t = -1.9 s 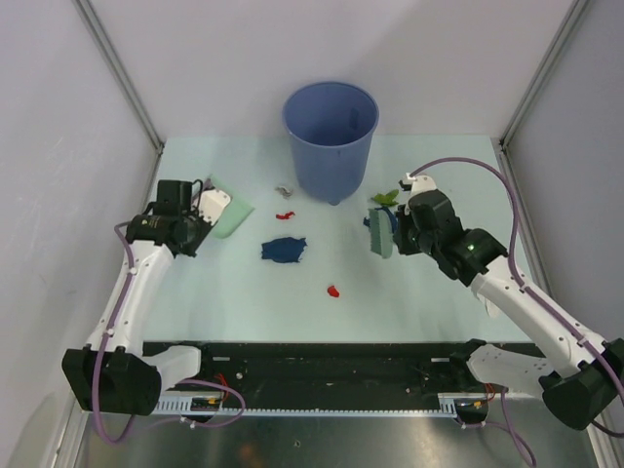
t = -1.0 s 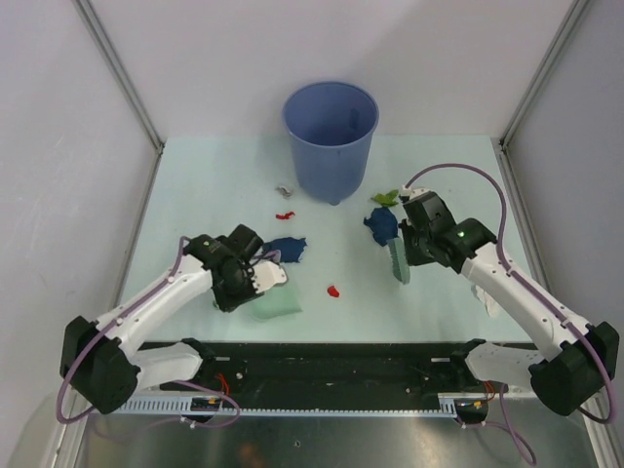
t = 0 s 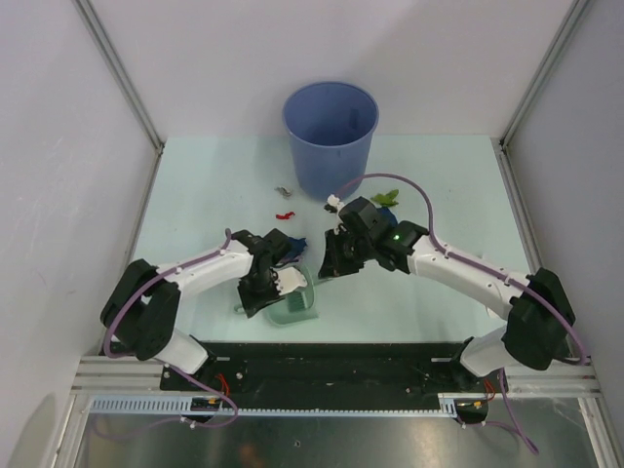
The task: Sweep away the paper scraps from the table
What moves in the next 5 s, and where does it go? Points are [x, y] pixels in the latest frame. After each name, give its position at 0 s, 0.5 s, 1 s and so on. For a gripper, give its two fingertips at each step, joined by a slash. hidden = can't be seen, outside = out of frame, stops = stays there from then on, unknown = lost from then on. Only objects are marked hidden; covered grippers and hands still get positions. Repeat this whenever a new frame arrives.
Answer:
green dustpan: [284, 304] [272, 293] [245, 287] [239, 280] [248, 275] [260, 270] [283, 265] [296, 262] [304, 253] [306, 224] [299, 137]
green hand brush: [306, 288] [333, 243] [312, 206] [288, 229] [329, 215] [380, 193] [379, 217] [352, 237] [339, 222] [396, 179] [421, 190]
wide dark blue paper scrap: [284, 250] [284, 250] [284, 250] [263, 256] [259, 260] [265, 262] [289, 257] [300, 257] [305, 255] [305, 233] [296, 151]
crumpled dark blue paper scrap: [381, 226] hidden [381, 226] [381, 226] [381, 226] [379, 227] [365, 230] [334, 248] [317, 259] [319, 234] [310, 146]
small red paper wad: hidden [282, 288] [257, 283] [251, 277] [251, 279] [254, 282] [276, 276] [287, 272] hidden hidden hidden
robot's left gripper: [249, 309]/[251, 315] [243, 304]/[245, 309] [207, 302]/[211, 307] [206, 289]/[209, 294] [213, 283]/[216, 288] [227, 282]/[229, 287] [257, 270]/[259, 275] [264, 270]/[266, 275] [271, 267]/[273, 272] [279, 255]/[281, 260] [265, 182]/[269, 188]
robot's right gripper: [322, 274]/[323, 274] [362, 234]/[363, 234] [319, 206]/[319, 205] [304, 235]/[305, 235] [286, 229]/[286, 228] [407, 193]/[408, 192] [402, 213]/[402, 213] [333, 241]/[334, 241] [341, 224]/[342, 224] [404, 182]/[405, 182] [431, 197]/[432, 197]

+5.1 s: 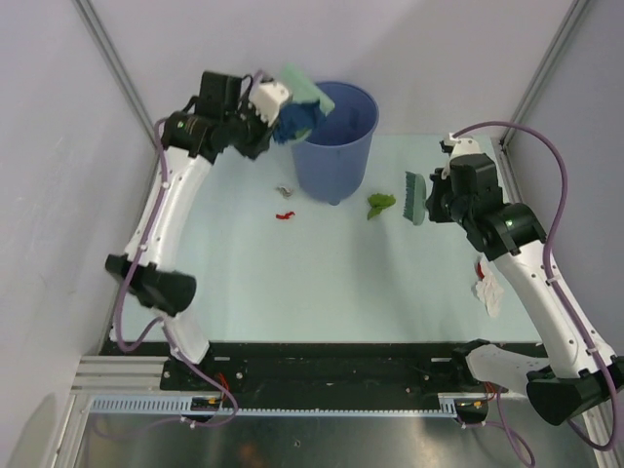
green dustpan: [297, 105] [302, 48] [297, 37] [282, 48] [242, 108] [223, 150] [194, 162] [191, 177] [201, 186] [222, 252] [237, 284]
green hand brush: [420, 199] [413, 204] [413, 196] [422, 183] [378, 217] [329, 261] [281, 192] [283, 194] [295, 267] [315, 242] [344, 261]
wide dark blue paper scrap: [293, 121] [283, 58] hidden hidden hidden hidden hidden hidden hidden hidden hidden
twisted red paper scrap: [285, 215] [285, 215] [285, 215] [285, 215] [285, 215] [285, 215] hidden hidden hidden [283, 272] [283, 272]
grey paper scrap: [284, 191] [284, 191] [284, 191] [284, 191] [284, 191] [284, 191] hidden hidden hidden [290, 267] [290, 267]
green paper scrap: [379, 204] [379, 204] [379, 204] [379, 204] [375, 208] hidden [311, 275] stops
robot's left gripper: [262, 142]/[267, 147] [265, 74]/[268, 80] [261, 48]/[261, 54] [237, 64]/[241, 71] [210, 151]/[216, 156] [198, 184]/[204, 188] [175, 199]/[182, 201] [172, 214]/[178, 217] [177, 219]/[184, 222] [187, 268]/[190, 273] [203, 293]/[204, 299]
robot's right gripper: [430, 203]/[431, 203] [423, 208]/[424, 208] [423, 199]/[424, 199] [425, 175]/[426, 174] [387, 218]/[387, 217] [333, 260]/[333, 259] [284, 199]/[284, 198] [284, 208]/[283, 207] [294, 272]/[294, 271] [316, 233]/[316, 232] [356, 253]/[356, 252]

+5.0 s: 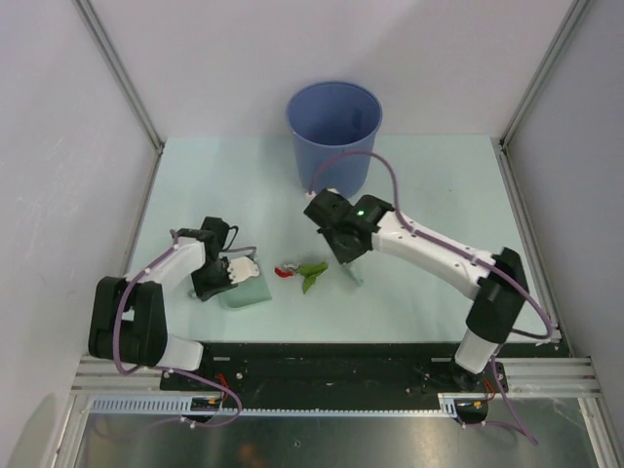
green dustpan: [239, 287] [253, 285] [274, 252] [285, 151] [307, 70] [318, 75] [328, 86] [306, 78] [257, 87] [236, 118] [236, 173]
green hand brush: [347, 263] [278, 257] [333, 183] [421, 194] [447, 210] [469, 214] [505, 220] [509, 241] [486, 276] [415, 270] [374, 267]
twisted red paper scrap: [283, 272] [242, 297] [262, 267] hidden hidden hidden hidden hidden hidden hidden hidden
grey paper scrap: [290, 267] hidden hidden hidden hidden [300, 73] hidden hidden hidden hidden hidden
green paper scrap: [311, 275] [255, 293] [273, 259] [283, 169] [310, 91] [323, 86] hidden hidden hidden hidden hidden
white paper scrap: hidden [488, 289] [488, 289] [488, 289] [488, 289] [488, 289] [488, 289] [488, 289] [467, 282] [395, 268] [348, 272]
robot's left gripper: [204, 293]/[205, 299] [219, 294]/[220, 300] [242, 272]/[244, 277] [246, 180]/[250, 185] [275, 97]/[280, 103] [284, 81]/[283, 86] [291, 84]/[291, 88] [270, 78]/[271, 84] [217, 125]/[222, 131] [199, 150]/[205, 155] [205, 200]/[210, 206]
robot's right gripper: [348, 258]/[349, 257] [282, 250]/[282, 250] [342, 189]/[343, 189] [430, 206]/[431, 206] [459, 210]/[460, 211] [476, 216]/[477, 216] [510, 214]/[512, 215] [528, 251]/[529, 251] [483, 273]/[484, 272] [406, 252]/[406, 251] [377, 233]/[378, 233]

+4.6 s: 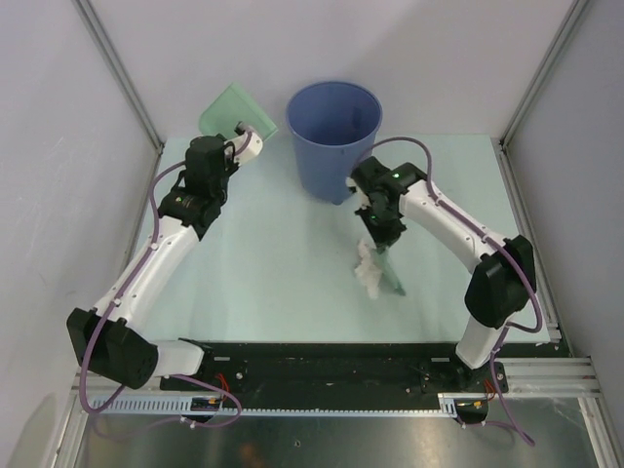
green dustpan: [236, 119] [236, 194] [236, 269] [242, 298] [251, 283] [253, 202] [284, 122] [321, 59] [324, 62] [295, 69] [246, 157]
green hand brush: [389, 268] [368, 267] [346, 266] [289, 265] [291, 229] [370, 211] [413, 216] [435, 225] [435, 224] [436, 220] [428, 215]
white paper scrap: [369, 269] [340, 273] [311, 276] [260, 293] [251, 286] [254, 213] [280, 132] [309, 63] hidden hidden hidden
long red paper scrap: hidden hidden [292, 257] hidden [248, 272] [240, 182] [281, 107] [337, 64] [368, 132] hidden hidden
robot's left gripper: [200, 153]/[206, 158] [204, 229]/[208, 235] [191, 295]/[193, 302] [208, 303]/[209, 309] [215, 301]/[217, 306] [220, 236]/[223, 242] [243, 108]/[248, 115] [281, 63]/[281, 69] [287, 66]/[287, 71] [264, 59]/[265, 65] [203, 188]/[208, 194]
robot's right gripper: [382, 251]/[383, 250] [385, 226]/[386, 226] [358, 245]/[359, 245] [280, 257]/[280, 257] [297, 224]/[297, 224] [378, 202]/[378, 202] [440, 219]/[441, 219] [446, 223]/[447, 223] [446, 223]/[447, 223] [448, 220]/[449, 220] [438, 215]/[439, 215]

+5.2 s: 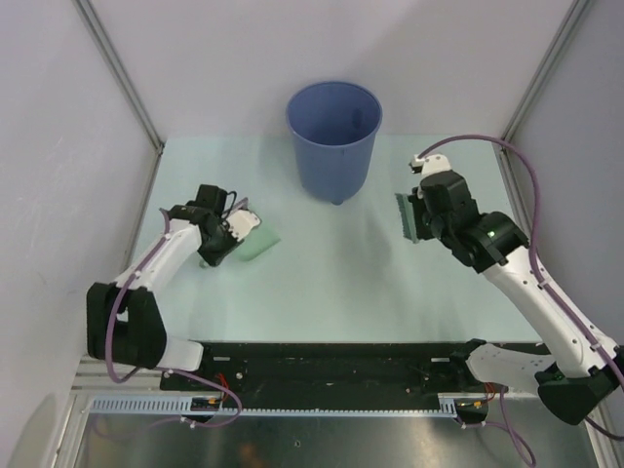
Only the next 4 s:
green dustpan: [248, 239] [255, 256] stops
green hand brush: [411, 216] [384, 232] [282, 241] [275, 246] stops
robot's left gripper: [214, 258]/[218, 263] [222, 270]/[237, 287] [187, 227]/[217, 240] [174, 232]/[205, 241] [184, 227]/[214, 236] [188, 227]/[218, 232] [193, 228]/[224, 228] [206, 223]/[237, 226] [201, 224]/[234, 226]
robot's right gripper: [420, 218]/[421, 218] [384, 230]/[385, 229] [288, 248]/[288, 247] [252, 291]/[257, 259] [275, 306]/[277, 268] [397, 231]/[428, 228] [443, 238]/[473, 247] [438, 230]/[469, 236] [435, 228]/[466, 232]

